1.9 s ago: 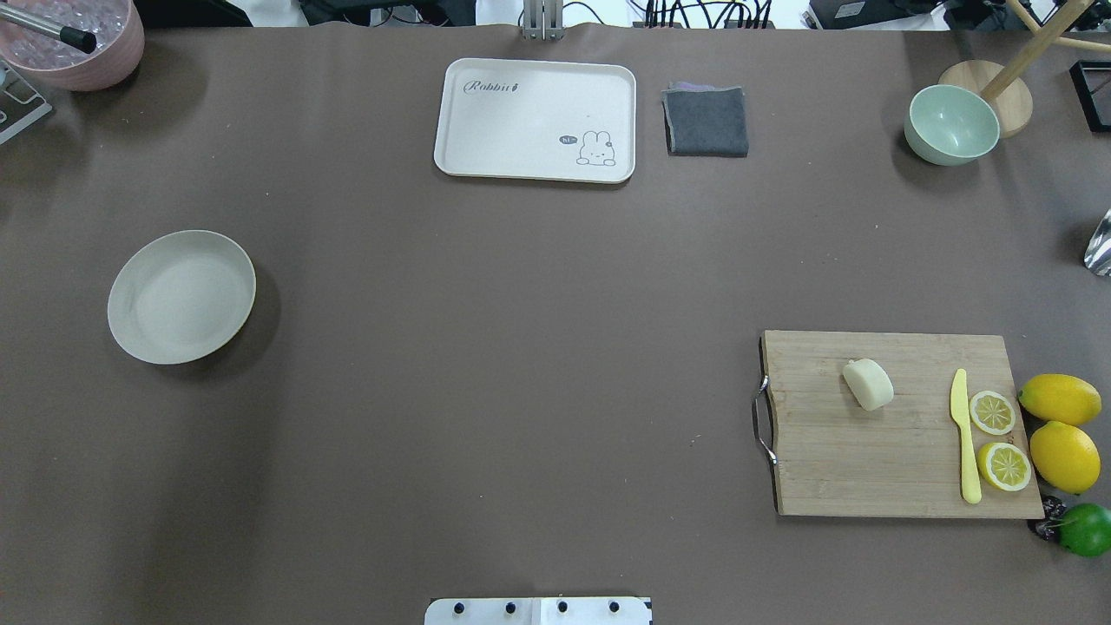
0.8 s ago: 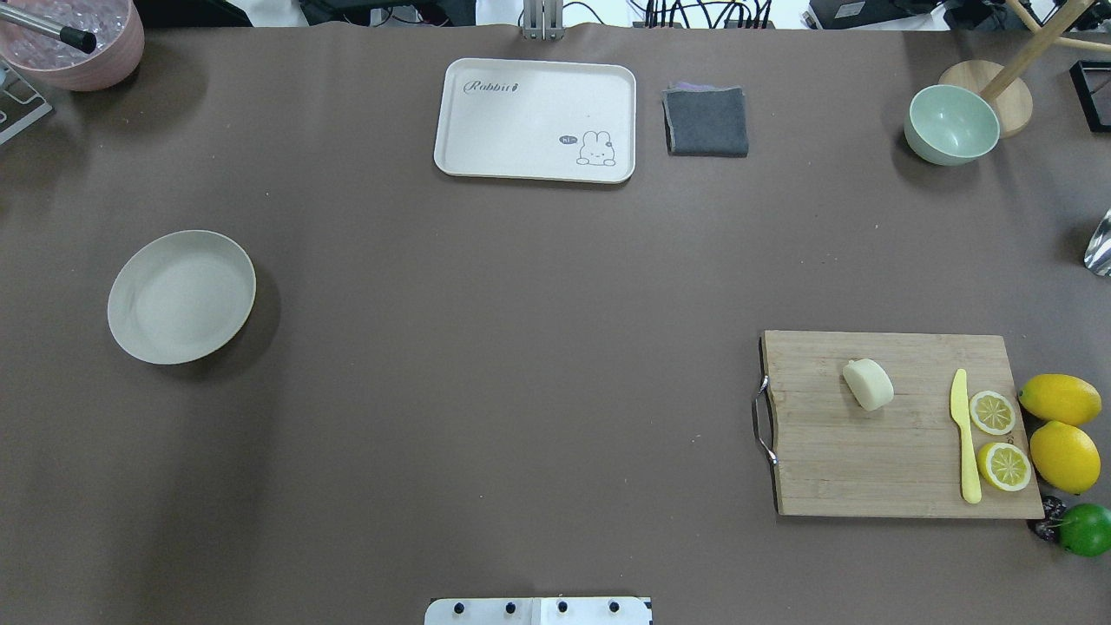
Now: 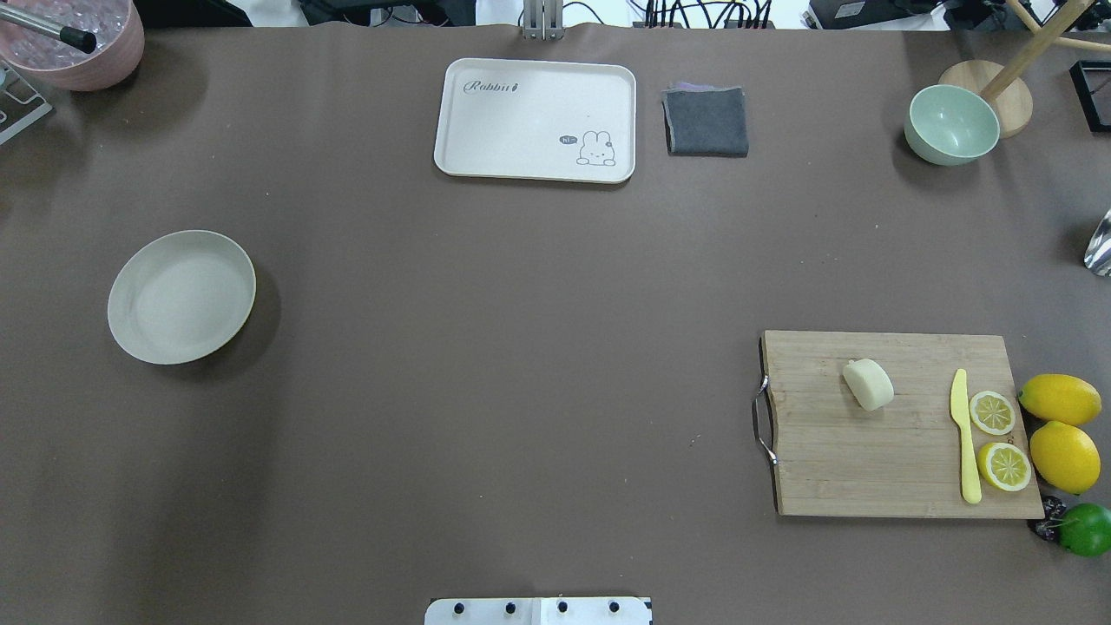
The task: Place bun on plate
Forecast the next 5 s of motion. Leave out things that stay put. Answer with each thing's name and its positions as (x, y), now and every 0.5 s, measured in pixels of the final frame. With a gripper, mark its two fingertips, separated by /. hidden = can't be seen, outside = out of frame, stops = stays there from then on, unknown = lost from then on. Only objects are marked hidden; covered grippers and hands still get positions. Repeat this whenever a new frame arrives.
robot's left gripper: outside outside outside outside outside outside outside outside/(7, 295) (19, 290)/(75, 300) (71, 294)/(118, 302) (105, 303)/(123, 306)
robot's right gripper: outside outside outside outside outside outside outside outside outside (1074, 325)/outside (1062, 328)/(1106, 312)

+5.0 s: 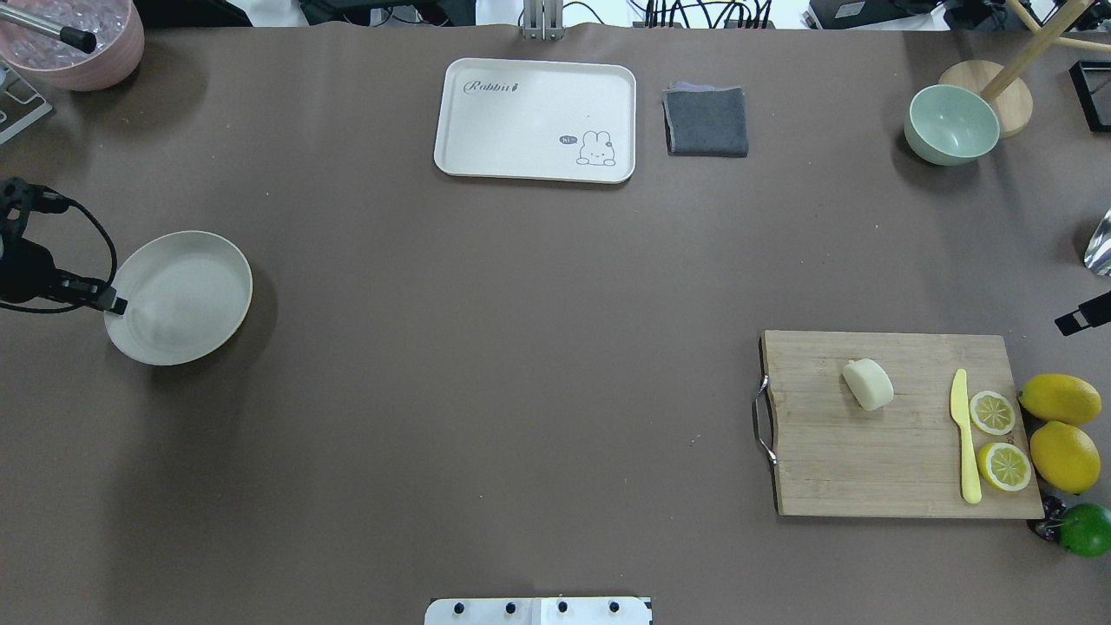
round white plate: (179, 299) (227, 311) (348, 301) (526, 347) (550, 357) (556, 368) stops
white steamed bun: (868, 384) (868, 384) (868, 384) (868, 384) (868, 384) (868, 384) (866, 384) (811, 379) (724, 371) (636, 362) hidden
robot's left gripper: (105, 303)/(123, 306) (147, 292)/(150, 292) (297, 300)/(299, 299) (453, 349)/(456, 348) (477, 358)/(480, 357) (483, 369)/(486, 369) (482, 372)/(487, 372) (459, 365)/(506, 359) (401, 346)/(459, 339) (234, 310)/(293, 312) (133, 288)/(190, 293)
robot's right gripper: (1062, 328)/(1106, 312) (1052, 324)/(1101, 308) (968, 330)/(1022, 317) (873, 372)/(930, 359) (845, 389)/(899, 374) (843, 398)/(892, 383) (846, 399)/(887, 386) (855, 389)/(870, 385) (791, 351)/(806, 348) (643, 361)/(662, 358) (552, 378)/(573, 376)

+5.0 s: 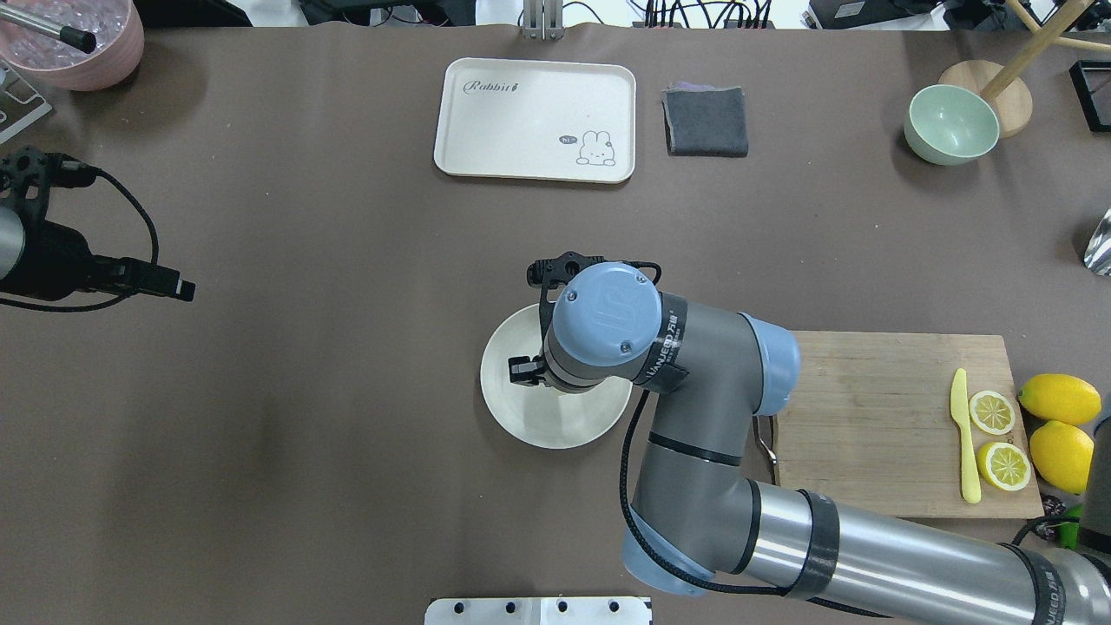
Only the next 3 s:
robot's left gripper: (133, 288)/(190, 293) (128, 287)/(185, 292) (130, 285)/(188, 290) (131, 285)/(188, 289) (69, 265)/(130, 274) outside outside
robot's right gripper: (552, 378)/(573, 376) (551, 382)/(572, 380) (553, 386)/(580, 383) (544, 382)/(594, 377) (668, 307)/(732, 300) (946, 231)/(1012, 208) outside

